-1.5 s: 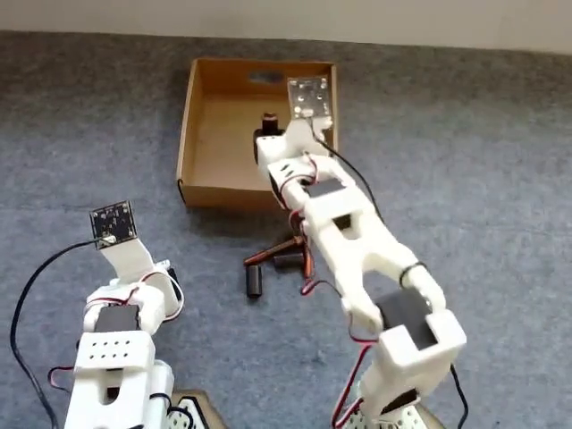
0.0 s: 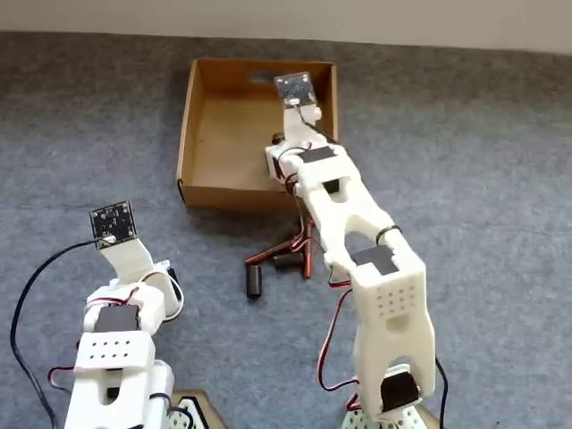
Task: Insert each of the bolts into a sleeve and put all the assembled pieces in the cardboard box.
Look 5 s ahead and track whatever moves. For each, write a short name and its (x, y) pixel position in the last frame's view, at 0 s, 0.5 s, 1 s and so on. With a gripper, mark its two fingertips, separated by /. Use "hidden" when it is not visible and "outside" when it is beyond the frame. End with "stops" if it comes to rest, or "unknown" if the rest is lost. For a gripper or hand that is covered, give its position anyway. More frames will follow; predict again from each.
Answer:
right gripper: (274, 157)/(290, 155) (279, 155)/(297, 152) (283, 152)/(303, 150) (283, 162)/(305, 159) (266, 223)/(290, 217) (248, 284)/(274, 275) (247, 287)/(269, 280) (245, 291)/(262, 286) (313, 262)/(330, 258) (354, 274)/(371, 272) (354, 281)/(374, 278)

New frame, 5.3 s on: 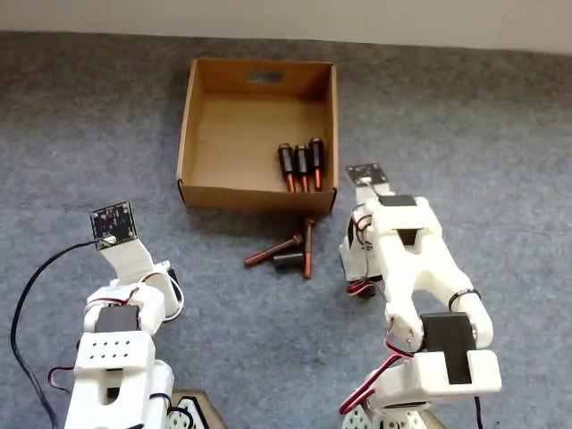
black sleeve: (366, 284) (366, 284) (366, 284) hidden hidden (353, 243) stops
copper bolt: (273, 250) (273, 250) (273, 250) (273, 250) (273, 250) (273, 250) (273, 250) (273, 250) (274, 250) (253, 265) (208, 295)
left gripper: (157, 275)/(164, 273) (157, 275)/(164, 273) (157, 275)/(164, 273) (157, 275)/(164, 273) (157, 265)/(164, 263) (156, 240)/(164, 241) (223, 234)/(234, 247) (252, 241)/(264, 260) (258, 248)/(266, 263) (237, 266)/(241, 275) (186, 292)/(190, 303)
right gripper: (354, 282)/(377, 278) (356, 272)/(381, 268) (351, 282)/(377, 277) (354, 285)/(375, 279) (353, 276)/(371, 271) (345, 252)/(364, 250) stops

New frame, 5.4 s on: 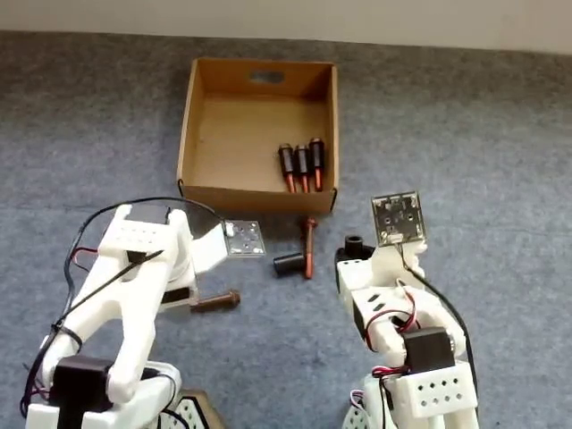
black sleeve: (354, 248) (354, 248) (354, 248) (354, 246) (354, 237) (316, 207) (296, 197) (297, 195) (299, 193) (302, 192) hidden
copper bolt: (209, 304) (209, 304) hidden hidden hidden (204, 210) (209, 156) (258, 144) (283, 136) (292, 129) (303, 134)
left gripper: (185, 286)/(190, 305) (217, 282)/(223, 307) (218, 287)/(224, 307) (223, 287)/(226, 297) (221, 243)/(226, 252) (206, 190)/(216, 196) (202, 141)/(220, 147) (251, 129)/(270, 135) (275, 119)/(296, 125) (283, 111)/(306, 117) (295, 115)/(318, 122)
right gripper: (344, 251)/(365, 249) (344, 251)/(365, 249) (344, 251)/(365, 249) (344, 249)/(365, 247) (342, 239)/(365, 235) (301, 207)/(326, 200) (280, 197)/(306, 187) (282, 195)/(306, 183) (284, 193)/(307, 181) stops

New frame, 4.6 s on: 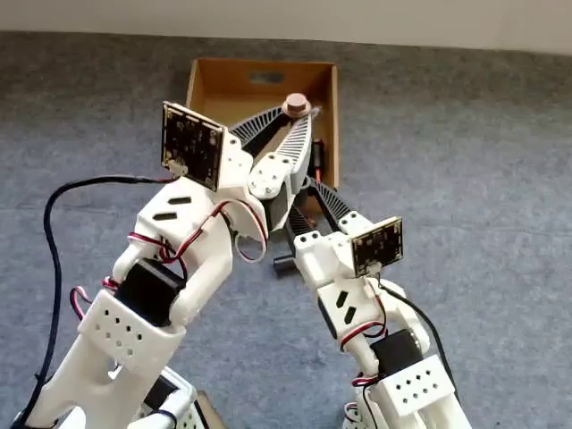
black sleeve: (302, 192) hidden hidden hidden hidden hidden hidden (297, 196) (300, 190) (309, 177) (276, 117)
copper bolt: (294, 128) (305, 135) (308, 144) (304, 152) (300, 164) (296, 176) (294, 189) (296, 191) (300, 192) (309, 179) (276, 121)
left gripper: (285, 109)/(308, 115) (297, 117)/(320, 124) (300, 126)/(322, 133) (296, 136)/(318, 142) (291, 148)/(312, 156) (287, 161)/(307, 169) (284, 175)/(304, 185) (276, 171)/(301, 185) (231, 191)/(255, 201) (156, 241)/(171, 244) (166, 274)/(174, 276)
right gripper: (287, 192)/(310, 179) (288, 192)/(311, 179) (289, 191)/(312, 180) (287, 193)/(310, 182) (283, 196)/(308, 186) (281, 198)/(306, 188) (281, 197)/(306, 186) (282, 196)/(307, 184) (285, 189)/(312, 179) (291, 173)/(324, 165) (263, 119)/(288, 115)

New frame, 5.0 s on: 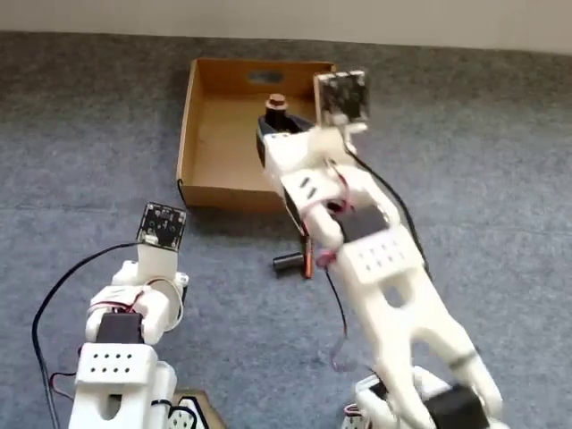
black sleeve: (276, 117) (260, 144) hidden hidden (272, 162) (272, 162) (272, 162) (272, 162) hidden (272, 162) (272, 162)
copper bolt: (276, 121) (261, 148) (269, 162) (271, 165) (273, 168) (273, 168) (273, 168) (273, 168) hidden (273, 168) (273, 168)
right gripper: (263, 119)/(288, 115) (250, 145)/(269, 141) (259, 159)/(277, 156) (265, 143)/(286, 139) (270, 126)/(294, 123) (278, 162)/(302, 160) (286, 198)/(311, 196) (285, 231)/(310, 228) (271, 257)/(296, 253) (271, 265)/(295, 255) (278, 273)/(293, 253)

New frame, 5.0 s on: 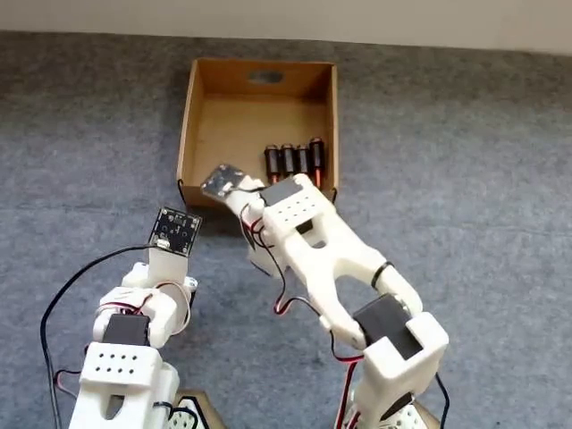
black sleeve: hidden hidden (282, 265) hidden hidden hidden hidden (403, 234) (415, 235) stops
left gripper: (174, 280)/(182, 282) (174, 280)/(182, 282) (174, 280)/(182, 282) (174, 280)/(182, 282) (174, 280)/(182, 282) (174, 280)/(182, 282) (169, 268)/(177, 271) (212, 244)/(221, 249) (277, 232)/(295, 238) (300, 235)/(320, 239) (307, 235)/(318, 240)
right gripper: (278, 273)/(293, 253) (284, 275)/(288, 252) (275, 269)/(289, 259) (296, 258)/(310, 248) (320, 255)/(334, 246) (357, 284)/(374, 277) (370, 262)/(388, 258) (384, 240)/(406, 241) (403, 230)/(426, 235) stops

